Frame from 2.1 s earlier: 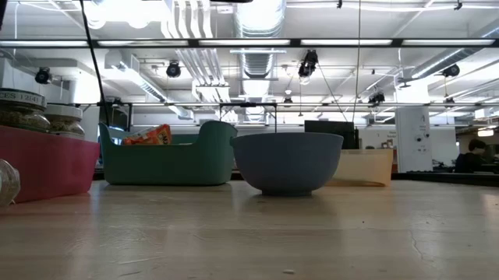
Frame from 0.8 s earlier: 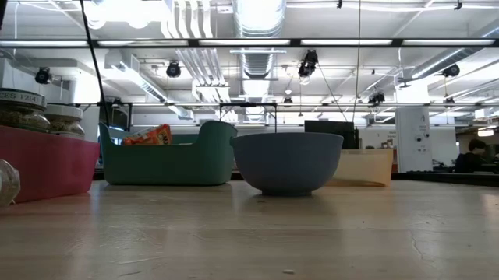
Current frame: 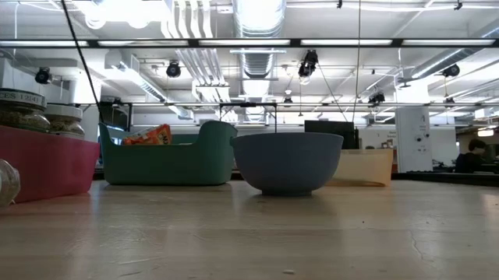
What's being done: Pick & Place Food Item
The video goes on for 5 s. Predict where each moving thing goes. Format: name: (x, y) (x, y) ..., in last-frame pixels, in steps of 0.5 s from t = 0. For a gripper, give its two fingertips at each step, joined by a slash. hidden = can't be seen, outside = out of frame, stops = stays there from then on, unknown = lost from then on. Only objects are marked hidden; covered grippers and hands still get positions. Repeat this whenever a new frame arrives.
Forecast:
metal spoon: hidden (293, 4) (302, 77) hidden hidden hidden hidden hidden hidden hidden hidden
robot's left gripper: outside outside outside outside outside outside outside outside (121, 52)/(96, 16) (16, 76)/(56, 43) outside/(51, 64)
robot's right gripper: outside (347, 1)/(347, 2) (324, 79)/(324, 79) (331, 146)/(331, 146) (335, 170)/(336, 171) (336, 170)/(338, 172) (345, 164)/(351, 169) (336, 99)/(342, 113) (338, 84)/(342, 102) (339, 91)/(342, 109) (336, 85)/(339, 105)

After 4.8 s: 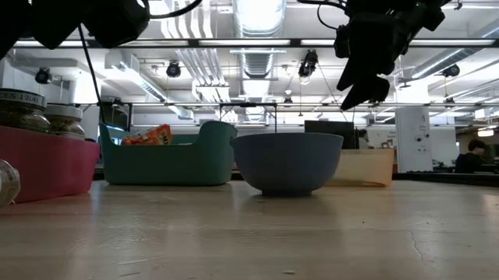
clear spice bottle with orange label: (3, 184) (3, 184) (5, 184) (17, 189) (30, 189) (32, 191) (33, 185) (92, 121) hidden hidden hidden
robot's left gripper: outside/(45, 45) outside/(22, 112) outside outside/(23, 166) outside/(60, 174) outside/(43, 200) outside/(43, 195) (82, 148)/(108, 124) (163, 23)/outside outside outside
robot's right gripper: (338, 89)/(342, 108) (332, 81)/(335, 102) (331, 80)/(334, 101) (330, 80)/(334, 101) (330, 79)/(334, 101) (330, 79)/(334, 101) (330, 79)/(334, 100) (327, 33)/(320, 61) outside/(314, 21) outside outside

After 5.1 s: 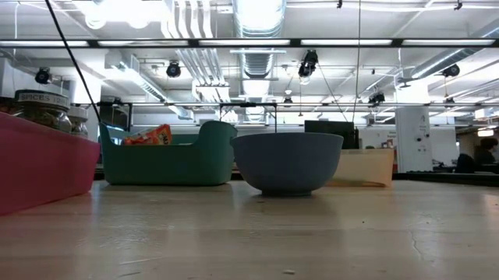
robot's left gripper: outside outside outside outside outside outside outside outside (246, 16)/outside (248, 16)/outside (254, 5)/outside
robot's right gripper: outside outside outside outside outside outside outside outside/(286, 6) (268, 5)/(268, 23) (260, 4)/(261, 19) (261, 4)/(262, 20)

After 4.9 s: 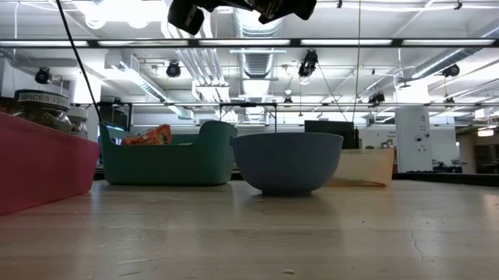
clear spice bottle with orange label: (264, 1) (247, 0) (187, 1) hidden hidden hidden hidden hidden hidden hidden hidden
robot's left gripper: (254, 6)/outside outside outside outside outside outside outside outside outside outside outside
robot's right gripper: (261, 5)/(262, 20) outside/(266, 25) (279, 11)/(280, 37) (284, 14)/(278, 36) stops

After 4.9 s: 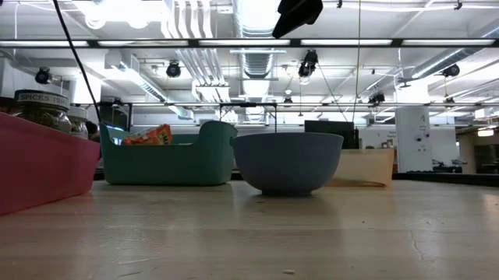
robot's left gripper: outside outside outside outside outside (169, 30)/(169, 29) (142, 48)/(142, 47) (128, 73)/(128, 72) (128, 92)/(128, 91) (130, 95)/(129, 94) (134, 106)/(134, 105)
robot's right gripper: (283, 14)/(277, 36) (283, 14)/(277, 36) (283, 14)/(277, 36) (281, 4)/(281, 30) outside outside outside outside outside/(357, 23) (366, 22)/(362, 49) (380, 22)/(368, 49)

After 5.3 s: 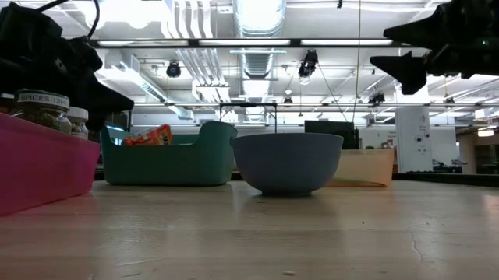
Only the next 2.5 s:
robot's right gripper: (381, 35)/(369, 61) (380, 50)/(368, 68) stops

